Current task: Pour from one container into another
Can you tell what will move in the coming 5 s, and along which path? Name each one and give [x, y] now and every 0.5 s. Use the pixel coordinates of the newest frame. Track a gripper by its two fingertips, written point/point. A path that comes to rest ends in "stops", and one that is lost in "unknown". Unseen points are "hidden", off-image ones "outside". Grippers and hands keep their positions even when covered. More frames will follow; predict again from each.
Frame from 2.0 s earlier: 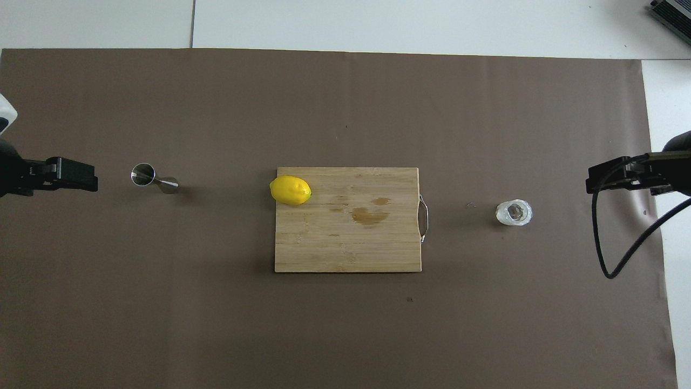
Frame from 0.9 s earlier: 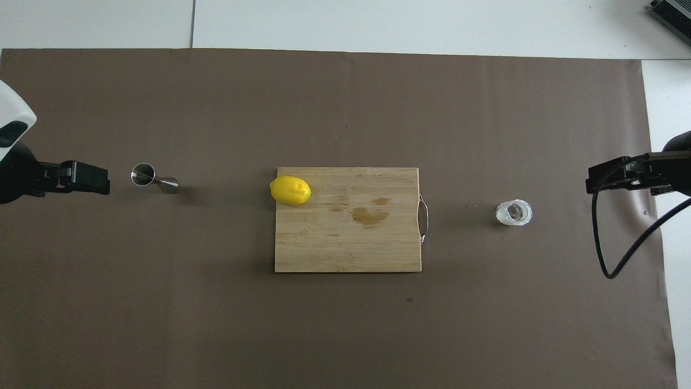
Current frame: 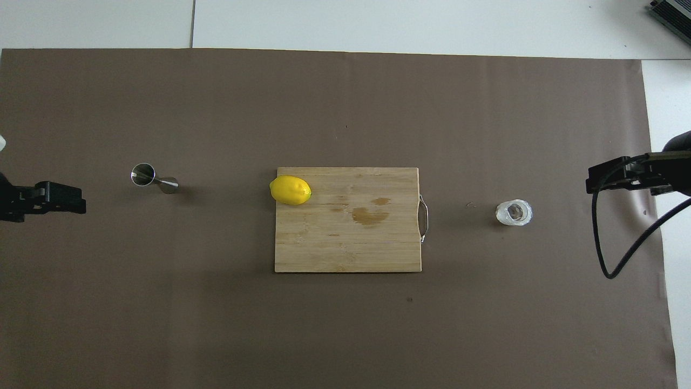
robot's left gripper: [78, 206]/[20, 215] [85, 193]/[45, 216] [99, 173]/[80, 214] [112, 176]/[100, 220] [114, 163]/[106, 206] [112, 163]/[105, 205] [121, 160]/[112, 201] [127, 161]/[118, 202] [132, 160]/[125, 200] [137, 155]/[132, 195] [141, 154]/[137, 194]

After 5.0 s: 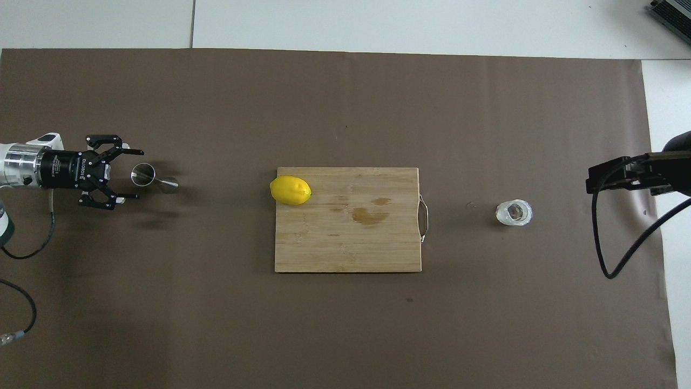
steel jigger: [154, 179] [154, 179] [154, 179] [154, 178] [154, 179] [154, 179] [154, 180] [154, 180] [153, 180] [157, 176] [178, 168]
robot's left gripper: [141, 154]/[137, 194] [144, 154]/[141, 189] [147, 158]/[146, 186] [148, 160]/[147, 184] [150, 162]/[149, 186] [152, 162]/[150, 189] [151, 165]/[149, 191] [150, 165]/[148, 190] [150, 167]/[149, 188] [155, 161]/[153, 182] [200, 155]/[196, 178]

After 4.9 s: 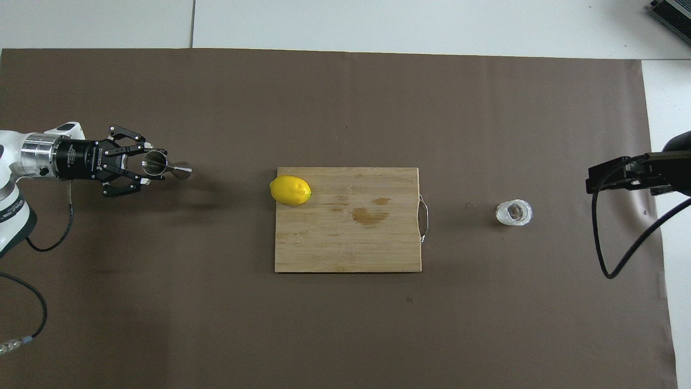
steel jigger: [166, 166] [270, 176] [314, 179] [367, 188] [378, 196] stops
robot's left gripper: [191, 154]/[188, 177] [277, 160]/[275, 184] [341, 169]/[341, 192] [374, 177]/[378, 198] [383, 184]/[387, 205] [382, 186]/[386, 207] [368, 173]/[377, 213] [350, 158]/[360, 198] [313, 140]/[320, 182] [278, 138]/[277, 181] [255, 152]/[240, 191]
robot's right gripper: [652, 188]/[591, 186] [652, 188]/[591, 186] [652, 188]/[591, 186] [652, 188]/[591, 186] [652, 188]/[591, 186] [652, 188]/[591, 186] [652, 188]/[591, 186] [652, 188]/[591, 186] [652, 188]/[591, 186] [657, 189]/[596, 187] [640, 172]/[584, 183]

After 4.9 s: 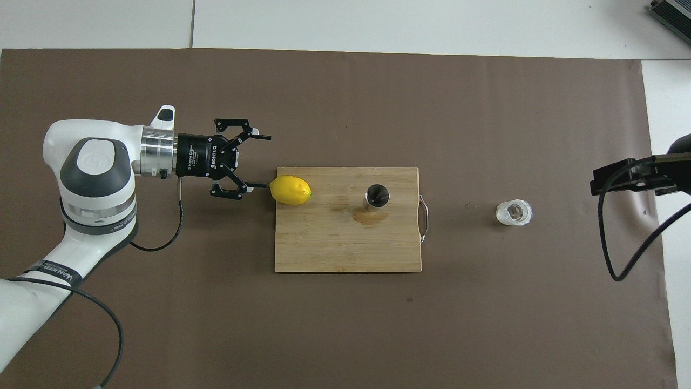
small clear glass: [514, 213] [514, 213] [514, 213] [514, 213] [514, 213] [514, 213] [514, 213] [514, 213] [514, 213] [511, 215] [495, 206]
robot's left gripper: [257, 151]/[243, 190] [236, 161]/[213, 193] [220, 164]/[189, 187] [194, 166]/[154, 176] [169, 170]/[122, 176] [148, 180]/[97, 187] [128, 176]/[76, 182] [81, 180]/[25, 184] [93, 180]/[36, 180] [109, 180]/[53, 178] [107, 174]/[50, 172]
robot's right gripper: [644, 176]/[587, 184] [603, 163]/[564, 194] [572, 165]/[558, 205] [542, 179]/[542, 219] [528, 194]/[531, 233] [527, 201]/[530, 238] [522, 199]/[525, 236] [517, 199]/[519, 236] [510, 202]/[511, 233] [500, 206]/[501, 225] [483, 191]/[483, 211]

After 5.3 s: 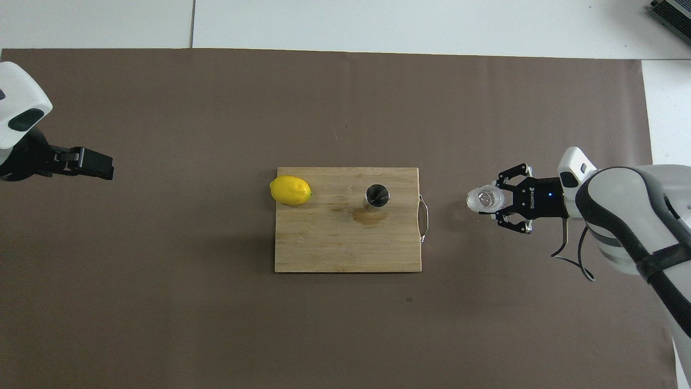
small clear glass: [485, 200] [446, 179] [417, 177] [400, 181] hidden hidden hidden hidden hidden hidden hidden
robot's left gripper: [102, 169]/[45, 167] [92, 166]/[34, 166] [84, 169]/[26, 169] [77, 173]/[17, 174] [78, 174]/[18, 175] [88, 178]/[29, 177] [90, 180]/[31, 180] [85, 180]/[27, 180] [83, 179]/[23, 180] outside outside
robot's right gripper: [471, 183]/[470, 204] [442, 167]/[440, 189] [414, 169]/[415, 191] [405, 167]/[409, 189] [402, 167]/[410, 188] [400, 167]/[410, 187] [404, 165]/[416, 184] [402, 165]/[415, 184] [403, 168]/[417, 186] [398, 172]/[412, 190] [398, 172]/[413, 190]

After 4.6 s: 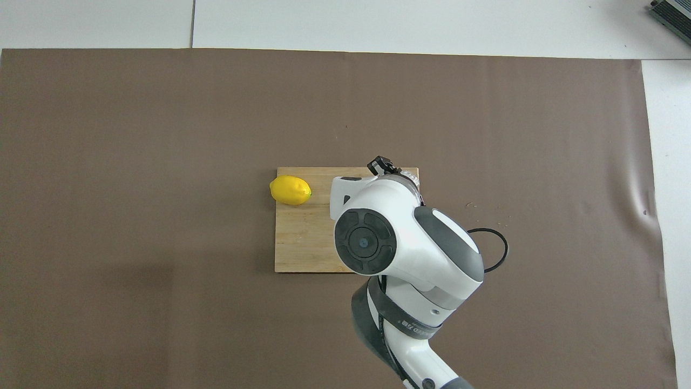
small clear glass: hidden hidden hidden hidden hidden hidden [431, 173] [447, 180] [471, 193] [493, 205] [500, 213]
robot's left gripper: outside outside [78, 178]/[17, 179] [93, 178]/[33, 176] [95, 171]/[37, 170] [91, 171]/[32, 171] [88, 171]/[29, 171] [81, 172]/[22, 173] stops
robot's right gripper: [398, 172]/[413, 190] [398, 172]/[413, 190] [399, 172]/[413, 191] [398, 173]/[410, 193] [401, 171]/[411, 192] [401, 167]/[409, 188] [415, 164]/[421, 186] [452, 164]/[455, 185] [470, 184]/[474, 204] [491, 196]/[493, 216] [501, 204]/[505, 224]

